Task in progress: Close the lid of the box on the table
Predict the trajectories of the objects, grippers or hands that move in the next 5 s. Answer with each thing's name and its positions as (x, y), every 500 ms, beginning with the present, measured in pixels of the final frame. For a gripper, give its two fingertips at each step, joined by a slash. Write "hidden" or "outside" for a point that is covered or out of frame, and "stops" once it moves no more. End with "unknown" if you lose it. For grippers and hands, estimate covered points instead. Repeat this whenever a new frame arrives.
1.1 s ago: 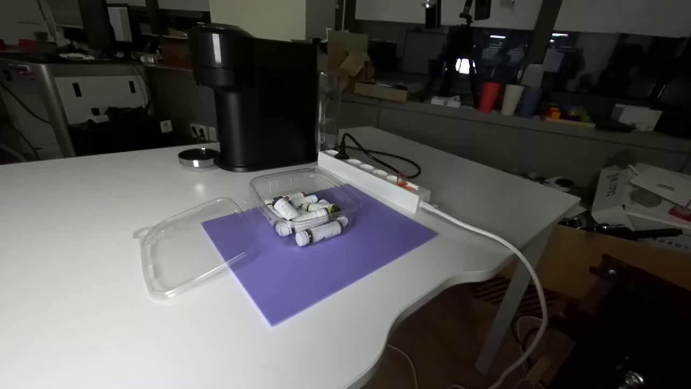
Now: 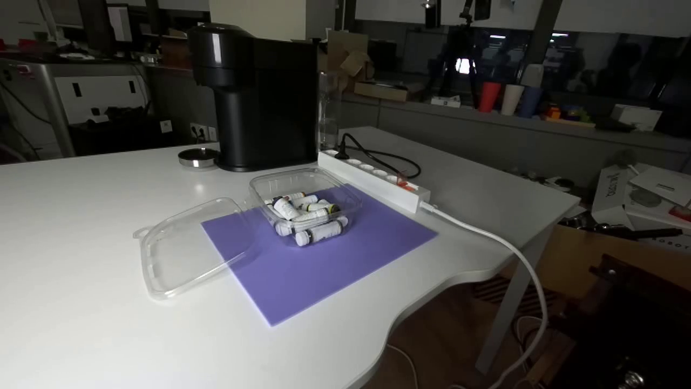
gripper: (478, 19)/(434, 27) (421, 41)/(388, 60) (339, 109)/(317, 137) (318, 123)/(305, 154) (275, 181)/(278, 224) (269, 184)/(279, 228) (225, 188)/(245, 237) (219, 211)/(239, 260) (205, 210)/(237, 257) (198, 225)/(230, 274) (178, 224)/(210, 276)

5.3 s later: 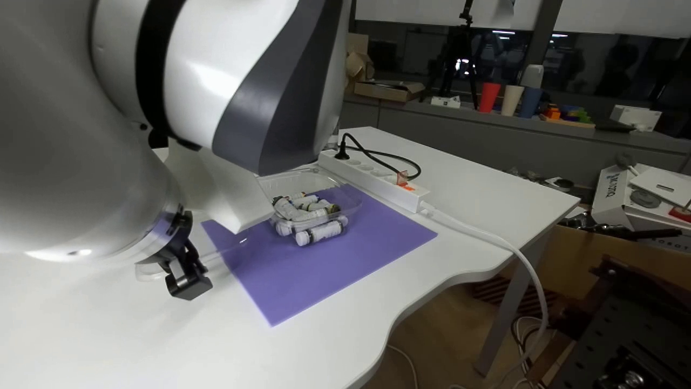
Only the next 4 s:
clear plastic box lid: (192, 238) (189, 211) (207, 179) (231, 169) (256, 163) (281, 164) (301, 189) stops
gripper: (164, 218)/(195, 273) (151, 183)/(180, 241) (172, 129)/(197, 188) (212, 104)/(218, 166) (264, 64)/(255, 122) (323, 72)/(305, 119) (345, 130)/(319, 162) (321, 155)/(288, 180) (298, 140)/(259, 163)

